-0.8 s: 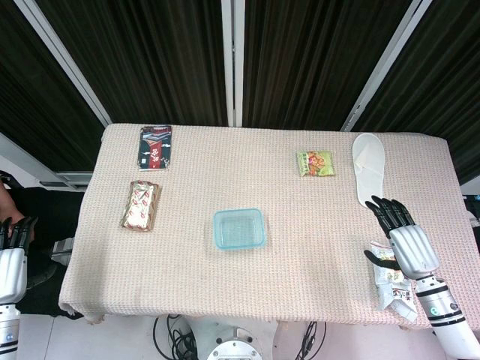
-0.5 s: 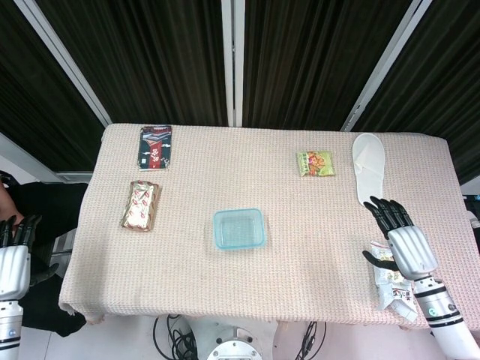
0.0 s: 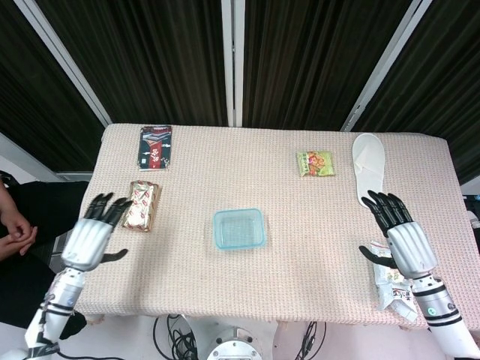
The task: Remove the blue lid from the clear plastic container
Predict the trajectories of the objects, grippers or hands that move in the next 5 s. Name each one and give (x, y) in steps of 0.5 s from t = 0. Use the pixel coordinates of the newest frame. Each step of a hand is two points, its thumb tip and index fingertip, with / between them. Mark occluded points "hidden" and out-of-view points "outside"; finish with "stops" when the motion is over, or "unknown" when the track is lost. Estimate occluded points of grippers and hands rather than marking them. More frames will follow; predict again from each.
blue plastic lid: (239, 229) (239, 229) (237, 225) (234, 220) (234, 220) (235, 220) (236, 220) (237, 221) stops
left robot hand: (127, 251)/(132, 201) (219, 265)/(249, 224) (220, 251)/(246, 210) (221, 237)/(243, 195) (219, 237)/(242, 195) (217, 235)/(239, 195) (219, 234)/(239, 196) (221, 236)/(241, 197) stops
right robot hand: (359, 247)/(361, 198) (364, 247)/(367, 198) (364, 247)/(368, 198) (365, 247)/(369, 198) (366, 248)/(371, 199) (362, 251)/(365, 202) (335, 256)/(333, 210) (285, 257)/(276, 216) (262, 252)/(249, 215) (251, 250)/(237, 214) (247, 248)/(233, 214)
human hand on the left: (31, 239)/(21, 253) (19, 233)/(30, 239) (17, 232)/(29, 239) (15, 230)/(27, 238) (16, 231)/(27, 239) (18, 231)/(28, 239) (18, 231)/(29, 238) (17, 231)/(29, 238) (13, 228)/(27, 238) stops

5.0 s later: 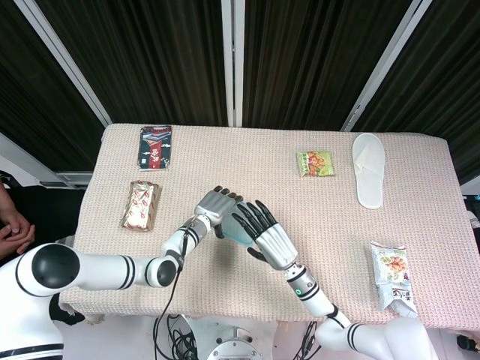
blue plastic lid: (239, 222) (239, 222) (239, 222) (239, 221) (239, 220) (238, 217) (237, 217) (235, 218) (233, 214) (263, 186) (282, 193)
left robot hand: (223, 237)/(243, 198) (223, 238)/(242, 199) (223, 238)/(242, 199) (223, 237)/(241, 198) (223, 237)/(241, 198) (223, 237)/(240, 198) (221, 237)/(239, 197) (217, 238)/(238, 195) (212, 230)/(230, 187) (181, 215)/(192, 167) (133, 207)/(133, 155)
right robot hand: (247, 248)/(233, 214) (245, 251)/(229, 216) (244, 249)/(227, 214) (246, 246)/(231, 209) (247, 244)/(233, 207) (248, 238)/(234, 206) (249, 235)/(239, 216) (248, 232)/(244, 227) (251, 229)/(248, 223) (281, 205)/(279, 198) (306, 207)/(303, 175)

